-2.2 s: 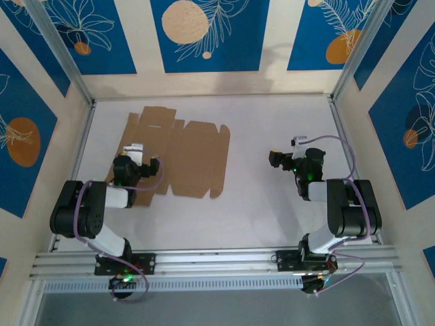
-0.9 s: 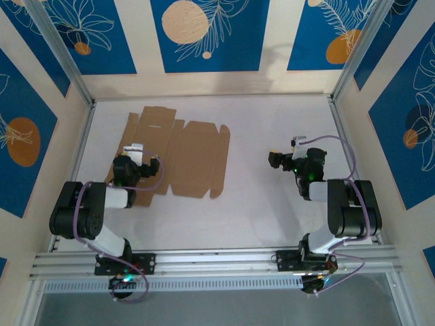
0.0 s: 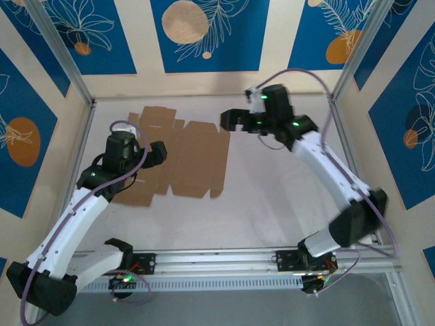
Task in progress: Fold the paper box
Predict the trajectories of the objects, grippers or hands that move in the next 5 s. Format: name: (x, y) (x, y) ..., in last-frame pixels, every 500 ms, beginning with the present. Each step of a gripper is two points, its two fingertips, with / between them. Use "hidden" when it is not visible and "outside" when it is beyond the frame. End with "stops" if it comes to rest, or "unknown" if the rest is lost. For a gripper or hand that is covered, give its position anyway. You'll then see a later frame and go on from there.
brown cardboard box: (169, 158) (169, 158) (179, 158) (189, 159) (196, 160) (196, 161) (195, 162) (195, 162) (196, 162) (197, 167) (199, 170)
robot's left gripper: (136, 153)/(162, 147) (150, 174)/(169, 166) (163, 173)/(163, 173) (168, 165)/(168, 165) (171, 156)/(171, 156) (177, 150)/(182, 147) (189, 160)/(194, 158) (193, 164)/(197, 164) (195, 166)/(197, 166) (193, 171)/(195, 171) (192, 173)/(194, 173)
robot's right gripper: (221, 121)/(242, 121) (209, 144)/(209, 144) (217, 143)/(218, 143) (233, 159)/(234, 160) (221, 189)/(221, 189) (220, 135)/(234, 138) (227, 109)/(236, 114) (222, 110)/(231, 116) (221, 111)/(226, 114) (235, 127)/(239, 130) (246, 127)/(252, 132)

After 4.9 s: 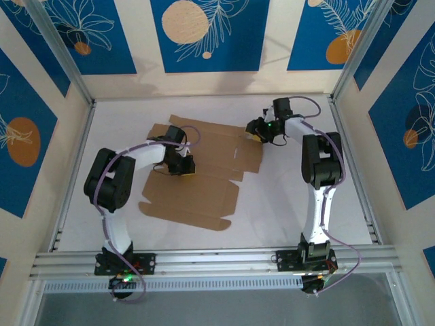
brown cardboard box: (199, 170) (199, 170) (198, 172) (197, 173) (194, 174) (191, 174) (185, 175) (177, 175) (176, 173) (185, 171) (191, 167)
robot's left gripper: (192, 173)/(194, 173) (192, 173)/(194, 173) (192, 173)/(194, 173) (187, 153)/(190, 152) (192, 128)/(198, 117) (187, 135)/(194, 116) (188, 130)/(192, 114) (189, 125)/(189, 124) (186, 127)/(186, 127) (193, 125)/(193, 125) (194, 129)/(194, 129)
robot's right gripper: (246, 132)/(252, 136) (246, 118)/(252, 123) (244, 132)/(247, 133) (244, 131)/(244, 131) (232, 125)/(233, 125) (232, 126)/(232, 126) (227, 128)/(227, 128) (226, 129)/(227, 127) (227, 130)/(234, 121) (246, 130)/(247, 130) (247, 152)/(248, 152)

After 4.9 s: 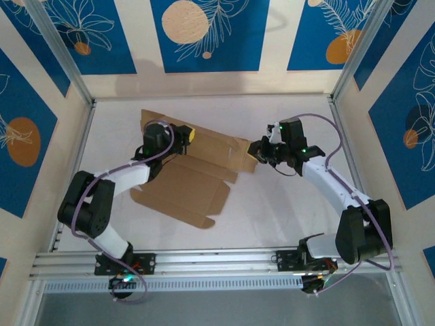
brown cardboard box: (192, 168) (190, 167) (188, 173) (186, 178) (187, 178) (186, 179) (183, 179) (179, 180) (175, 179) (179, 181) (183, 182)
robot's left gripper: (194, 129)/(194, 129) (193, 130)/(193, 130) (192, 141)/(192, 141) (188, 150)/(188, 150) (188, 150)/(188, 150) (187, 150)/(187, 150) (185, 150)/(185, 150) (181, 149)/(181, 149) (178, 146)/(178, 146) (179, 148)/(179, 148) (182, 149)/(182, 149)
robot's right gripper: (247, 151)/(248, 152) (243, 159)/(245, 161) (244, 142)/(248, 143) (247, 142)/(252, 143) (233, 158)/(241, 162) (219, 160)/(227, 165) (213, 151)/(217, 155) (210, 142)/(212, 147) (207, 138)/(207, 141) (208, 139)/(210, 144) (229, 153)/(234, 156)

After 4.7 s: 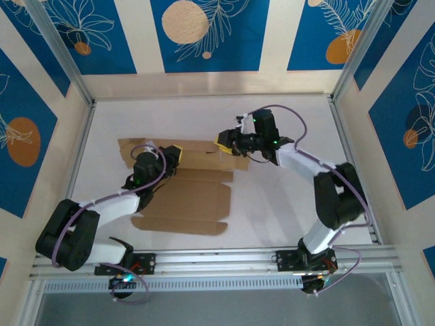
robot's right gripper: (214, 141)/(218, 145) (230, 171)/(233, 172) (230, 173)/(238, 176) (225, 147)/(233, 151) (230, 151)/(237, 155) (224, 158)/(232, 162) (219, 159)/(226, 163) (231, 158)/(241, 159) (226, 165)/(232, 166) (252, 144)/(259, 147) (222, 151)/(226, 151)

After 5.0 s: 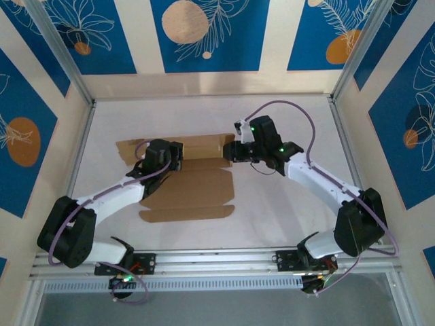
robot's right gripper: (223, 151)/(227, 151) (232, 146)/(235, 146) (234, 148)/(235, 148) (233, 143)/(240, 145) (227, 168)/(228, 168) (232, 163)/(234, 163) (230, 164)/(237, 164) (226, 164)/(234, 164) (218, 157)/(224, 159) (211, 163)/(217, 165) (218, 164)/(224, 165)

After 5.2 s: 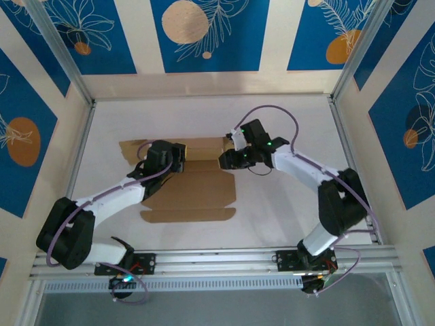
robot's right gripper: (219, 165)/(225, 164) (267, 131)/(272, 133) (247, 146)/(249, 146) (232, 158)/(235, 155) (237, 154)/(240, 149) (260, 140)/(263, 137) (251, 143)/(254, 139) (237, 161)/(239, 155) (229, 171)/(231, 163) (224, 170)/(231, 154) (222, 165)/(228, 155)

